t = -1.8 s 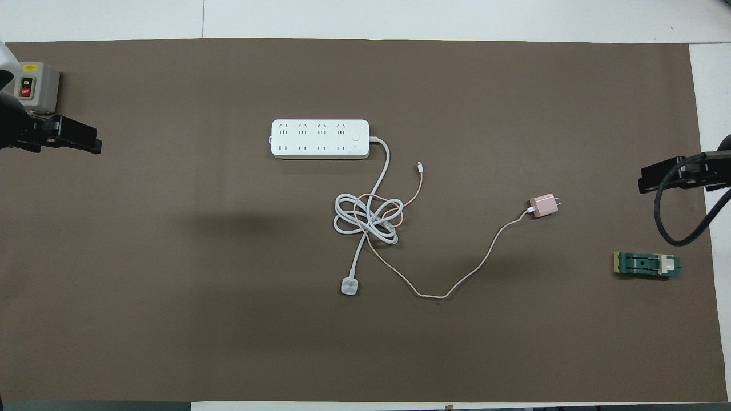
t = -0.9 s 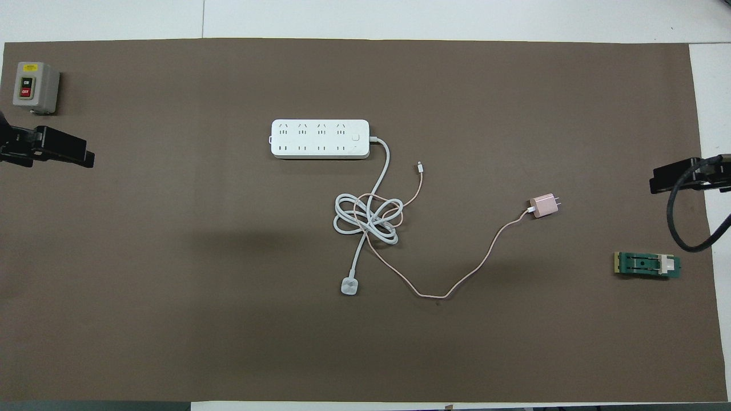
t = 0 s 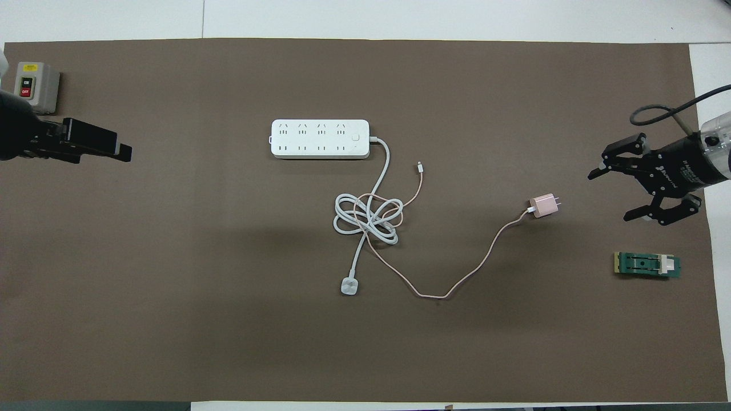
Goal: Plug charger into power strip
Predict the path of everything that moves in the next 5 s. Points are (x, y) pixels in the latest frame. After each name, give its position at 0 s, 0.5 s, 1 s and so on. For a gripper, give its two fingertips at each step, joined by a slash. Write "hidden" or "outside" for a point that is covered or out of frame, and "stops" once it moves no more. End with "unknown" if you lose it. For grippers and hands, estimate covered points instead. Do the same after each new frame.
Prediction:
pink charger: (544, 205) (544, 205) (544, 205) (544, 205) (544, 205) (544, 205) (544, 205) (528, 189) (479, 153) (390, 138) (331, 137)
robot's left gripper: (132, 153)/(85, 156) (167, 145)/(130, 152) (200, 137)/(172, 150) (189, 145)/(173, 155) (181, 136)/(183, 154) (204, 110)/(218, 134) (257, 90)/(267, 114) (254, 142)/(266, 157) (247, 154)/(261, 167) (249, 146)/(264, 160) (258, 139)/(272, 153)
robot's right gripper: (620, 213)/(589, 175) (588, 215)/(568, 175) (569, 219)/(553, 180) (562, 220)/(546, 183) (557, 223)/(541, 187) (553, 224)/(538, 190) (545, 215)/(537, 197) (513, 184)/(506, 164) (441, 160)/(436, 137) (357, 144)/(356, 120) (321, 156)/(321, 131)

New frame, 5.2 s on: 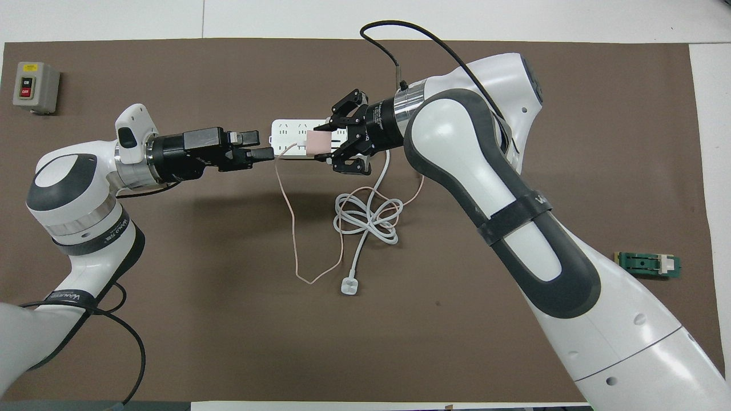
pink charger: (319, 142) (305, 143) (290, 150) (284, 155) (284, 156) (284, 156) (285, 153) (286, 153) (286, 152) (286, 152) (254, 158)
robot's left gripper: (258, 136)/(271, 150) (256, 132)/(268, 147) (259, 131)/(270, 146) (265, 132)/(275, 146) (266, 137)/(274, 150) (265, 141)/(272, 153) (269, 142)/(275, 153) (272, 143)/(277, 152) (277, 147)/(279, 151) (277, 147)/(279, 150) (253, 158)/(254, 160)
robot's right gripper: (316, 158)/(316, 134) (305, 159)/(305, 134) (291, 165)/(291, 140) (285, 172)/(284, 146) (285, 171)/(285, 146) (285, 171)/(285, 146) (286, 168)/(286, 143) (286, 168)/(286, 143) (285, 166)/(285, 141) (285, 173)/(284, 138) (290, 177)/(289, 129)

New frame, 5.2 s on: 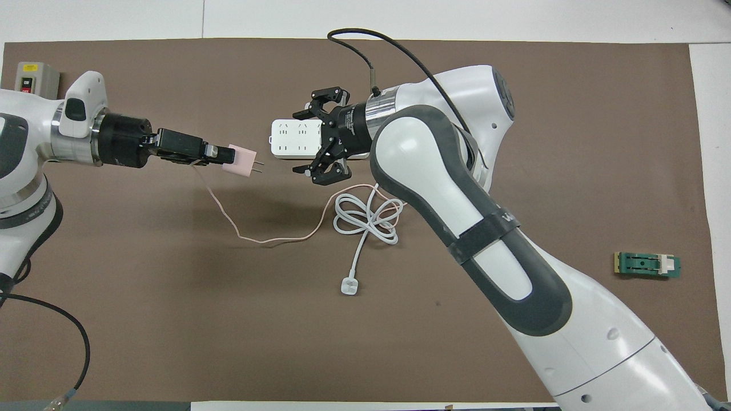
pink charger: (240, 161) (227, 160) (188, 165) (151, 163) (159, 165) (141, 146) (123, 134) (113, 145) (112, 139) (133, 129) (198, 128)
robot's left gripper: (233, 155)/(233, 158) (212, 157)/(209, 159) (179, 164)/(173, 164) (147, 157)/(137, 157) (153, 157)/(141, 158) (132, 125)/(118, 130) (111, 133)/(96, 140) (115, 135)/(100, 143) (104, 129)/(89, 139) (126, 117)/(114, 130) (190, 120)/(184, 134)
robot's right gripper: (298, 167)/(298, 118) (361, 123)/(365, 71) (443, 114)/(443, 59) (523, 134)/(495, 87) (618, 130)/(564, 119) (711, 155)/(643, 156) (715, 180)/(647, 181) stops

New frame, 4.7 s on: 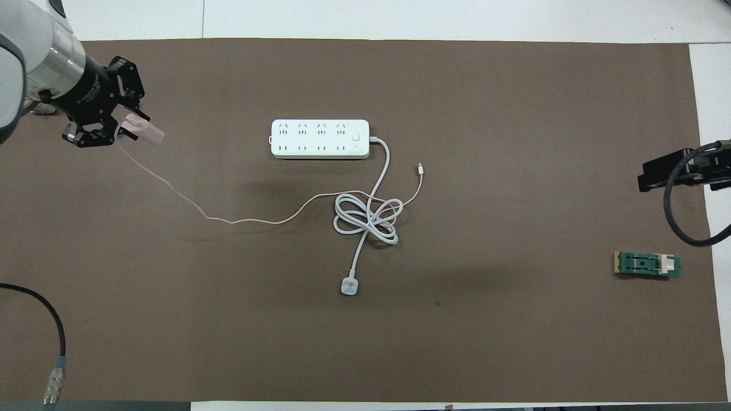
pink charger: (144, 129) (224, 127) (271, 133) (274, 137) (277, 141) (281, 144) stops
robot's left gripper: (140, 119)/(130, 133) (221, 119)/(217, 133) (270, 127)/(270, 140) (266, 130)/(267, 143) (270, 135)/(270, 147) (276, 139)/(277, 151) stops

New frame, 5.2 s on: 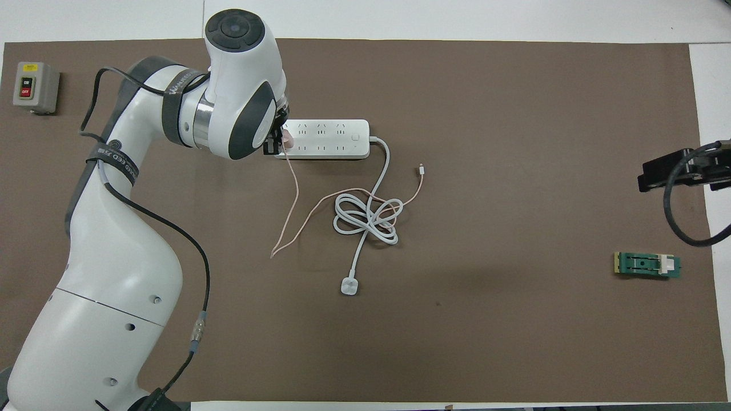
robot's left gripper: (279, 131)/(279, 143) (278, 131)/(278, 143) (278, 131)/(277, 143) (277, 131)/(277, 143) (277, 136)/(276, 148) (277, 136)/(277, 148) (279, 137)/(278, 149) (279, 137)/(278, 149) (279, 133)/(279, 164) (244, 110)/(241, 152) (199, 88)/(177, 133)

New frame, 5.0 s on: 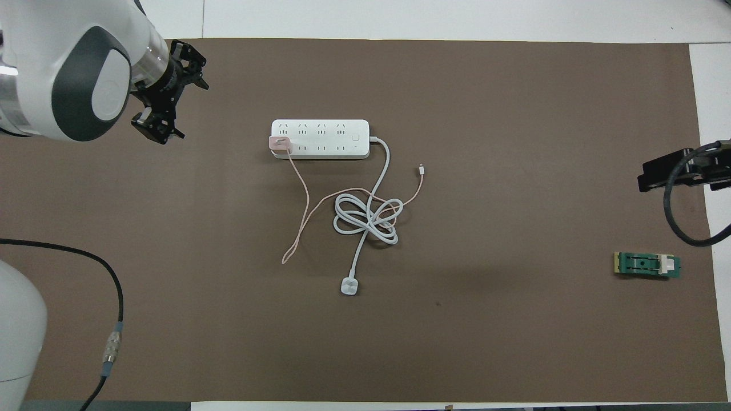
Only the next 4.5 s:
robot's left gripper: (200, 88)/(179, 133) (129, 99)/(84, 129) (103, 107)/(49, 118) (53, 126)/outside (44, 184)/outside (54, 199)/outside (77, 194)/(18, 202) (75, 190)/(18, 198) (76, 185)/(18, 192) (72, 186)/(13, 193)

